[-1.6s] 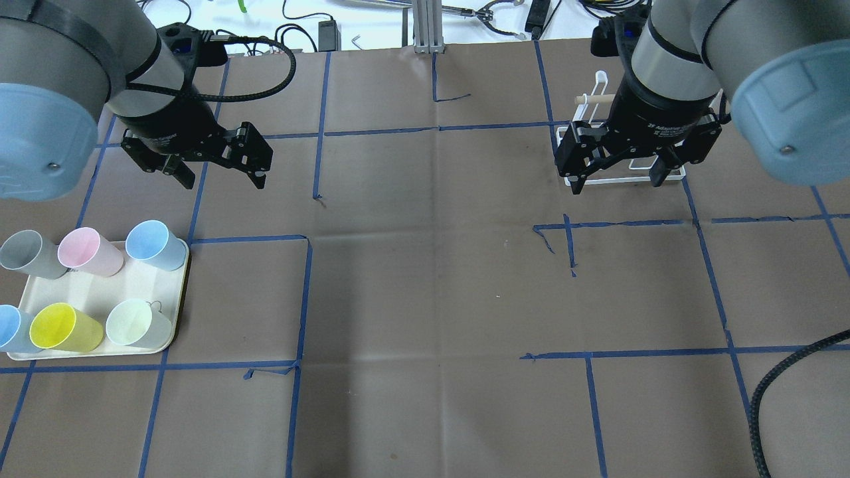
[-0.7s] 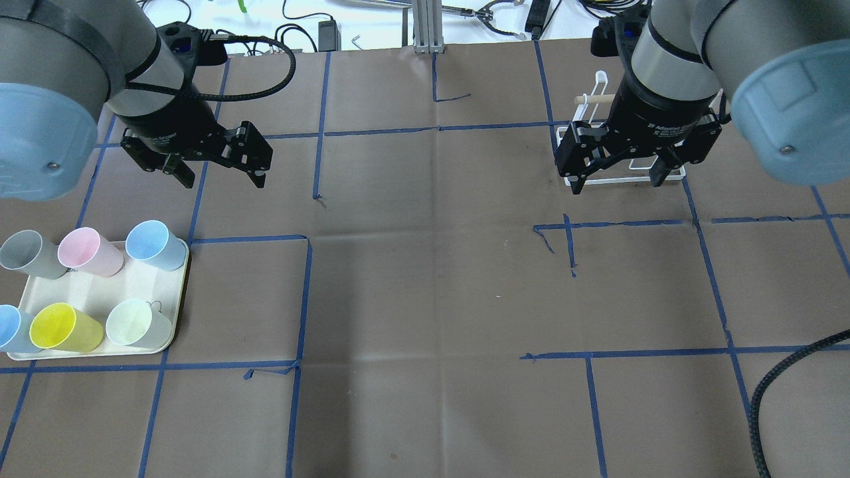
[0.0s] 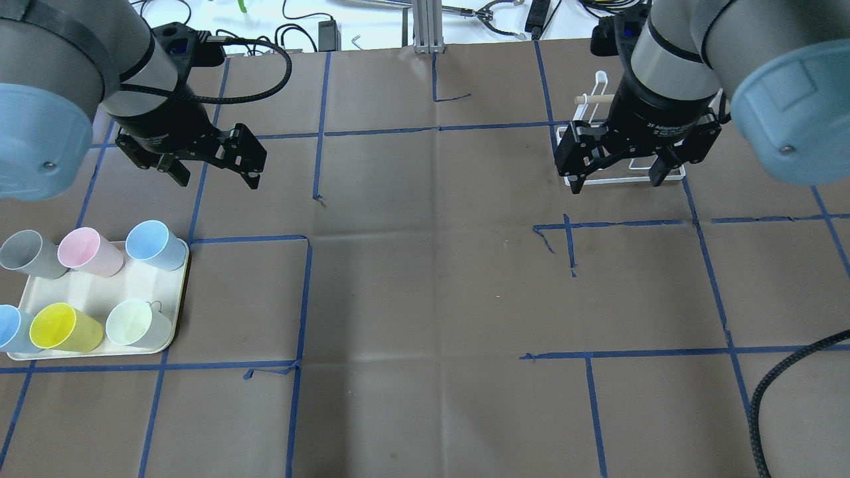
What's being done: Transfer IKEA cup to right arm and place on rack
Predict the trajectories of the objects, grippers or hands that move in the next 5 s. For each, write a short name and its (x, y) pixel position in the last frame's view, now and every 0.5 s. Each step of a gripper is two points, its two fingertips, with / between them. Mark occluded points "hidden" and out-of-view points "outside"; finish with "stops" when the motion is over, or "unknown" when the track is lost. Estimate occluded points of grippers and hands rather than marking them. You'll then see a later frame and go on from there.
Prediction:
light blue cup: (157, 246) (157, 246) (157, 246) (157, 246) (157, 246) (157, 246) (157, 246) (155, 244) (139, 234) (105, 183) (134, 123)
robot's left gripper: (188, 181)/(252, 183) (131, 173)/(194, 174) (83, 174)/(142, 177) (90, 182)/(145, 184) (123, 204)/(173, 205) (149, 237)/(195, 238) (146, 248)/(189, 247) (154, 246)/(178, 246) (154, 232)/(155, 232) (119, 176)/(120, 176) (141, 116)/(142, 116)
robot's right gripper: (576, 189)/(648, 182) (575, 187)/(646, 181) (562, 163)/(631, 159) (523, 147)/(585, 146) (501, 144)/(559, 145) (490, 144)/(546, 148) (470, 149)/(520, 161) (451, 130)/(495, 150) (460, 99)/(485, 141) (465, 90)/(479, 135) (470, 81)/(478, 129)

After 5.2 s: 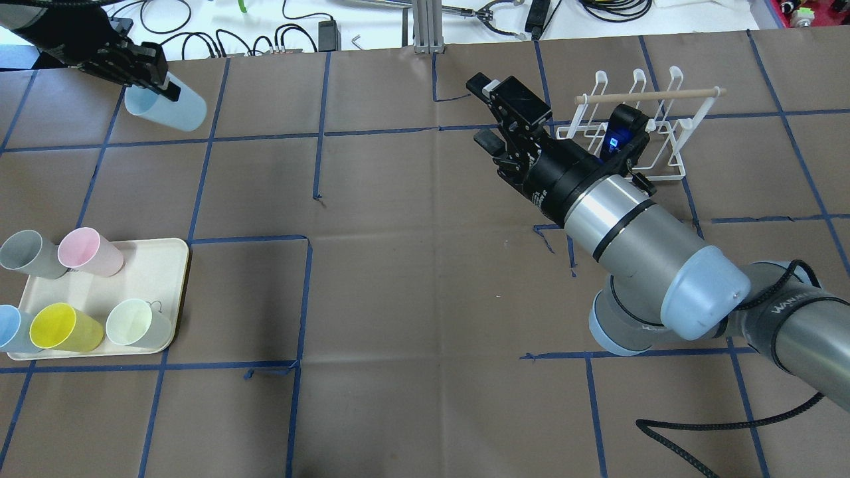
light blue cup: (166, 102) (233, 98) (300, 93) (367, 89) (387, 102) (406, 115) stops
robot's left gripper: (179, 95)/(180, 95) (272, 47)/(273, 47) (328, 61)/(328, 61) (365, 101)/(366, 101) (403, 122)/(404, 122) (408, 130)/(409, 130) stops
robot's right gripper: (473, 80)/(479, 130) (479, 80)/(482, 131) (482, 77)/(484, 129) (495, 73)/(488, 130) (486, 88)/(479, 147) (470, 96)/(466, 155) (449, 86)/(448, 146) (432, 83)/(433, 142) (417, 77)/(421, 136) (416, 77)/(420, 135) (414, 82)/(416, 126)

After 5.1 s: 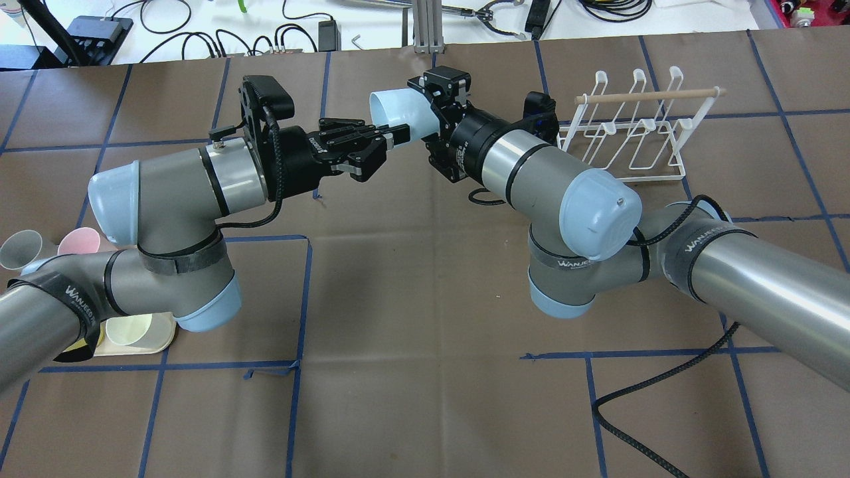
light blue cup: (406, 114) (406, 114) (422, 99) (441, 79) (476, 60) (531, 40) (562, 36) (596, 42) (602, 57) (600, 71) (594, 90)
robot's left gripper: (408, 130)/(409, 131) (398, 122)/(412, 131) (357, 109)/(391, 124) (292, 91)/(328, 96) (244, 63)/(289, 53) (223, 83)/(279, 71) (174, 136)/(240, 129) (100, 170)/(167, 166) (35, 253)/(97, 250) (67, 288)/(124, 283) (116, 316)/(167, 313)
robot's right gripper: (413, 83)/(416, 125) (413, 83)/(416, 124) (414, 80)/(416, 122) (428, 52)/(431, 94) (483, 20)/(494, 56) (534, 2)/(556, 28) outside/(594, 8) (589, 6)/(626, 11) (598, 24)/(633, 27) (593, 39)/(627, 41) (589, 45)/(628, 47)

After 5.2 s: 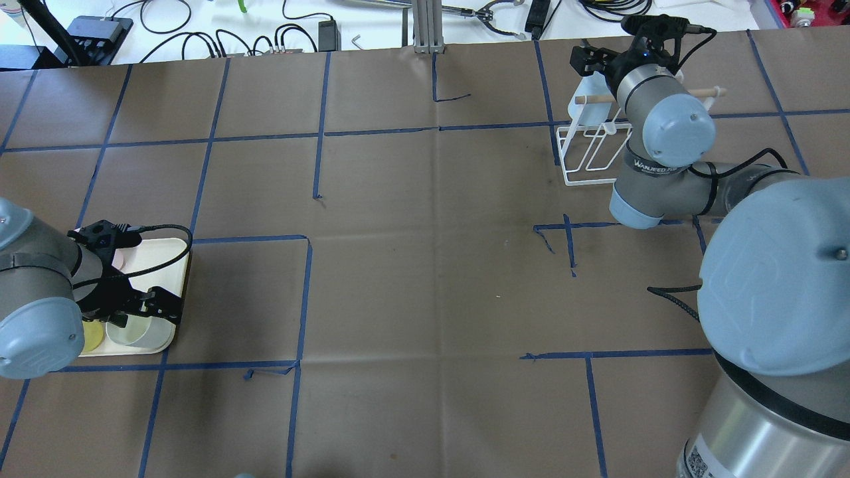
off-white cup: (139, 325) (139, 325) (126, 313) (98, 290) (64, 216) (109, 124) (228, 49) (328, 46) (380, 75) (405, 89) (412, 96)
robot's left gripper: (127, 322)/(177, 318) (132, 320)/(177, 317) (144, 313)/(157, 312) (127, 290)/(129, 290) (63, 209)/(64, 209) (114, 113)/(115, 113) (237, 28)/(238, 28) (339, 49)/(340, 49) (385, 89)/(386, 90) (411, 102)/(412, 103) (416, 108)/(417, 109)
robot's right gripper: (585, 44)/(634, 47) (586, 36)/(636, 39) (581, 11)/(634, 15) (560, 8)/(613, 21) (519, 20)/(566, 43) (498, 31)/(530, 72) (486, 40)/(502, 92) (481, 39)/(487, 96) (479, 39)/(474, 100) (471, 52)/(462, 114) (457, 69)/(452, 129)

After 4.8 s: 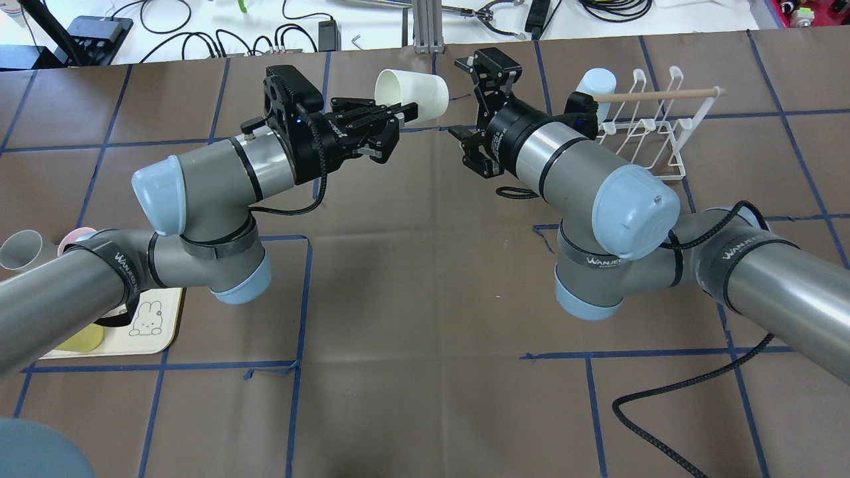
robot's left gripper: (415, 107)/(416, 108) (415, 109)/(416, 109) (416, 109)/(417, 110) (416, 109)/(417, 110) (416, 109)/(417, 110) (416, 108)/(417, 109) (415, 108)/(417, 109) (407, 99)/(417, 106) (378, 89)/(414, 114) (315, 70)/(350, 91) (260, 59)/(296, 66)
robot's right gripper: (461, 64)/(454, 125) (450, 74)/(445, 135) (439, 67)/(435, 127) (432, 56)/(430, 116) (423, 61)/(422, 120) (419, 66)/(419, 124) (416, 74)/(416, 121) (405, 80)/(406, 120) (403, 79)/(404, 119) (404, 77)/(405, 118) (417, 69)/(417, 110)

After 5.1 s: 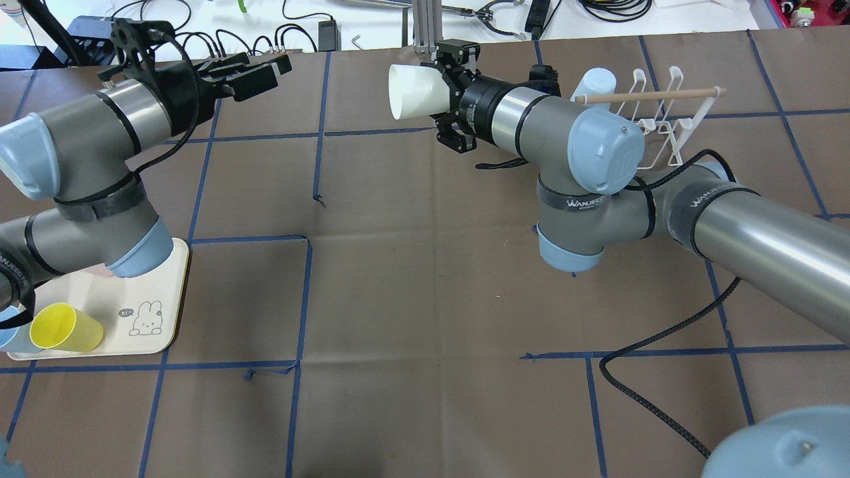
off-white cup: (422, 92) (462, 69) (529, 44) (600, 33) (662, 20) (691, 23) (688, 45) (686, 59) (673, 82) (665, 86) (665, 86)
robot's left gripper: (250, 57)/(288, 60) (213, 52)/(262, 40) (196, 112)/(258, 106) (191, 167)/(255, 161) (174, 168)/(241, 163) (175, 166)/(243, 159) (187, 164)/(254, 158) stops
robot's right gripper: (424, 65)/(425, 105) (465, 43)/(464, 83) (533, 11)/(537, 50) outside/(616, 28) outside outside (676, 13)/(710, 14) (673, 30)/(706, 31) (669, 45)/(709, 47) (666, 43)/(714, 46) (678, 16)/(729, 19)

